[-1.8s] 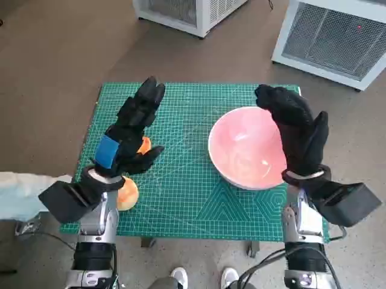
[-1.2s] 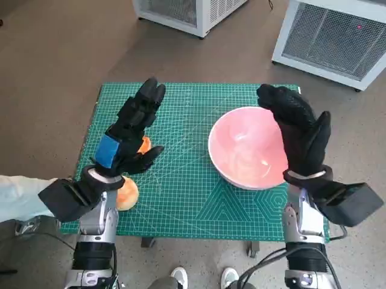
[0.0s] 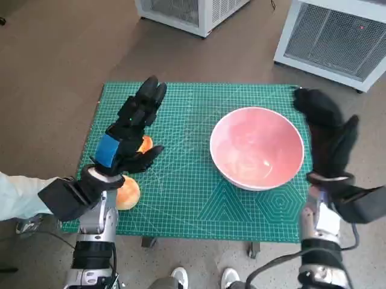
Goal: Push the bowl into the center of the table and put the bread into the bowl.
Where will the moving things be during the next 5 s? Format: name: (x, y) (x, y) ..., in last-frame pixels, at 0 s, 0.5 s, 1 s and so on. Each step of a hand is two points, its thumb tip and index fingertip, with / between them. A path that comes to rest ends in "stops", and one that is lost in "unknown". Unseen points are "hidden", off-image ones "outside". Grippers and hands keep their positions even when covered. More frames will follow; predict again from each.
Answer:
pink bowl: (255, 148) (255, 148) (255, 148) (251, 149) (235, 148) (216, 148) (208, 148) (203, 148) stops
hand on the left: (163, 147)/(165, 84) (163, 146)/(164, 85) (163, 146)/(164, 84) (161, 147)/(162, 85) (157, 150)/(157, 87) (152, 154)/(151, 92) (151, 156)/(147, 94) (150, 156)/(144, 95) (157, 151)/(152, 90) (160, 146)/(159, 80) (152, 150)/(152, 75)
hand on the right: (356, 116)/(296, 92) (374, 116)/(331, 93) (353, 120)/(316, 109) (332, 121)/(302, 113) (313, 113)/(285, 106) (296, 104)/(267, 98) (296, 96)/(267, 91) (300, 89)/(271, 84) (310, 82)/(265, 69) (313, 102)/(254, 82) (312, 110)/(247, 87)

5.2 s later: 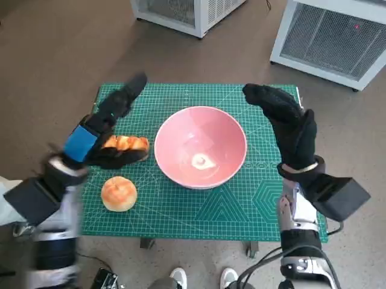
long ridged bread: (128, 148) (128, 148) (128, 148) (128, 148) (128, 148) (129, 151) (128, 143) (124, 113) (144, 104) (179, 111) (206, 135)
hand on the left: (147, 154)/(145, 75) (122, 160)/(127, 92) (119, 159)/(131, 103) (126, 157)/(136, 113) (130, 158)/(137, 126) (132, 160)/(138, 134) (130, 154)/(137, 125) (120, 128)/(136, 95) (133, 119)/(158, 85) (163, 124)/(194, 91) (190, 144)/(221, 112)
hand on the right: (310, 110)/(245, 87) (308, 109)/(244, 87) (305, 110)/(241, 88) (306, 110)/(244, 89) (306, 110)/(243, 89) (306, 112)/(244, 90) (308, 113)/(245, 91) (309, 112)/(245, 91) (308, 113)/(245, 91) (308, 114)/(245, 92) (311, 118)/(249, 95)

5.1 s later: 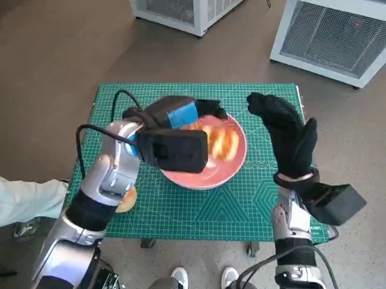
long ridged bread: (210, 141) (211, 137) (207, 141) (203, 146) (200, 149) stops
round bread bun: (121, 193) (121, 193) (121, 193) (121, 193) (121, 193) (121, 193) (120, 194) (120, 196) (117, 190) (113, 156) (133, 120)
hand on the left: (195, 148)/(226, 117) (177, 154)/(214, 103) (143, 172)/(178, 118) (108, 191)/(141, 132) (92, 203)/(123, 147) (103, 207)/(131, 163) (110, 208)/(135, 175) (113, 209)/(137, 182) (111, 202)/(135, 178) (104, 171)/(131, 142) (123, 135)/(153, 104)
hand on the right: (312, 119)/(250, 96) (317, 122)/(254, 96) (313, 120)/(250, 96) (308, 119)/(245, 96) (305, 117)/(242, 96) stops

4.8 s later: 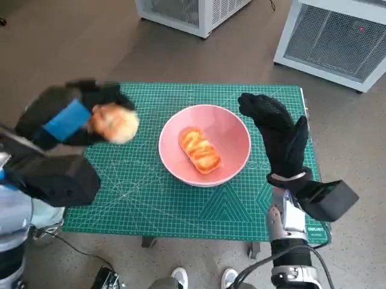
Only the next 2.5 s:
round bread bun: (113, 123) (162, 114) (194, 123) (209, 132) (215, 139) (217, 142)
hand on the left: (104, 140)/(133, 108) (152, 129)/(183, 99) (183, 136)/(214, 111) (197, 141)/(234, 113) (199, 152)/(233, 111) (200, 147)/(221, 88)
hand on the right: (303, 117)/(241, 97) (305, 117)/(241, 96) (308, 126)/(244, 104) (323, 123)/(256, 98) (325, 123)/(259, 98) (330, 121)/(264, 96)

